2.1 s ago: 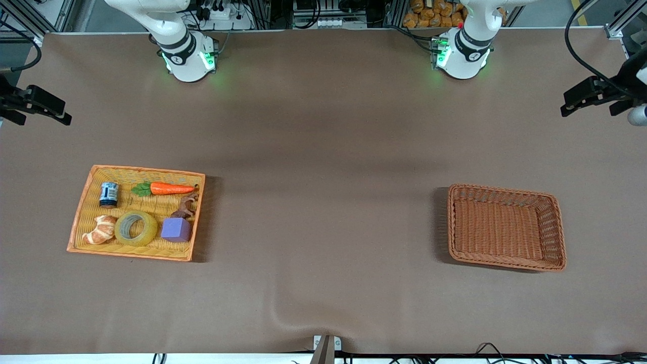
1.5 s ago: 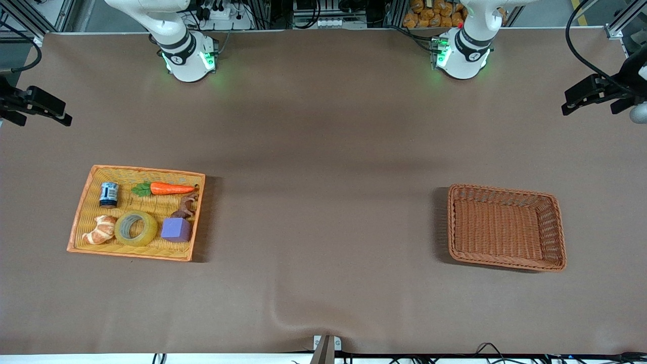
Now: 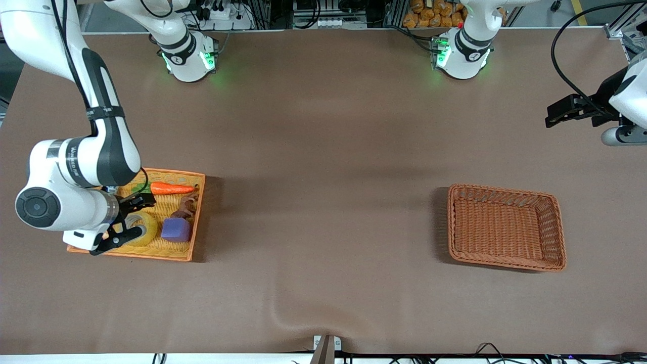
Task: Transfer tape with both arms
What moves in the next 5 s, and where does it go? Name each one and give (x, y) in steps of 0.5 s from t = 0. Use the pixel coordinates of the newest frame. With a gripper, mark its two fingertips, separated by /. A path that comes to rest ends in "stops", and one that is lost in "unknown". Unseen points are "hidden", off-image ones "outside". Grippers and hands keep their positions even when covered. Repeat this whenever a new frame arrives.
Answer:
yellow tape roll: (135, 229) (135, 229) (135, 229) (135, 229) (135, 229) (135, 229) (135, 230) (133, 232) (172, 233) (275, 223) (332, 202)
robot's left gripper: (548, 124)/(591, 123) (542, 126)/(584, 125) (539, 128)/(581, 127) (538, 128)/(580, 127) (539, 130)/(581, 130) (540, 132)/(582, 131) (539, 132)/(581, 131) (538, 134)/(580, 133) (534, 142)/(574, 140) (521, 160)/(559, 159) (501, 178)/(536, 176)
robot's right gripper: (120, 216)/(150, 203) (129, 235)/(153, 216) (123, 236)/(146, 217) (127, 230)/(151, 213) (135, 228)/(157, 211) (148, 222)/(161, 214) (152, 222)/(157, 218) (144, 222)/(150, 218) (177, 219)/(182, 213) (294, 210)/(297, 203) (330, 198)/(333, 185)

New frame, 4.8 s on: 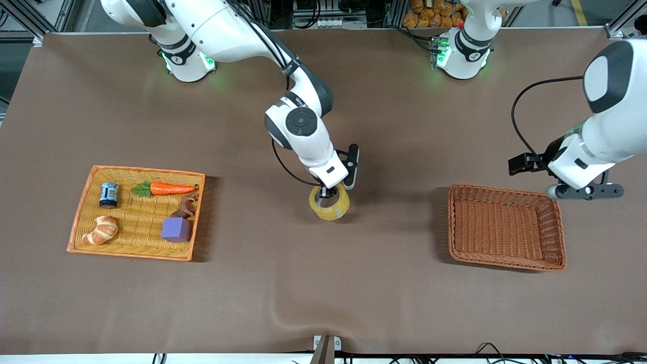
yellow tape roll: (330, 202) (336, 201) (338, 200) (338, 200) (339, 201) (344, 206) (375, 215) (451, 222) (489, 224) (495, 226) (496, 226)
robot's left gripper: (511, 173)/(547, 172) (473, 182)/(506, 180) (399, 179)/(429, 174) (342, 194)/(370, 189) (336, 196)/(360, 192) (345, 194)/(351, 193) (384, 211)/(390, 209) (470, 220)/(477, 217) (509, 221)/(515, 220) (515, 231)/(533, 230) (555, 223)/(593, 222)
robot's right gripper: (332, 193)/(334, 185) (318, 201)/(327, 178) (223, 209)/(246, 184) (94, 198)/(130, 185) (55, 158)/(93, 156) (46, 149)/(84, 149) (44, 144)/(83, 144) (47, 144)/(86, 144) (54, 144)/(92, 143) (53, 144)/(92, 143) (37, 137)/(76, 137)

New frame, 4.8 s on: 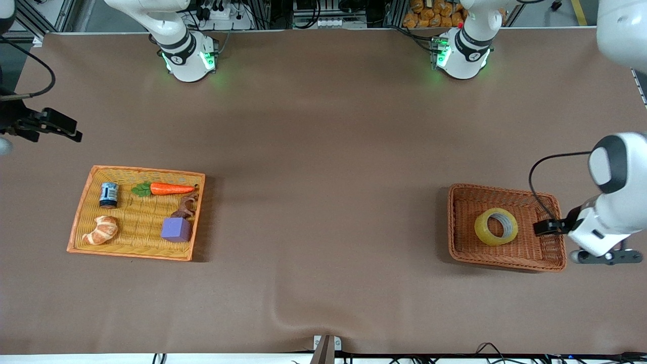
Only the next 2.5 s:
robot's left gripper: (539, 233)/(573, 232) (587, 178)/(632, 175) (580, 146)/(625, 144) (579, 128)/(624, 126) (576, 123)/(622, 122) (569, 122)/(615, 122)

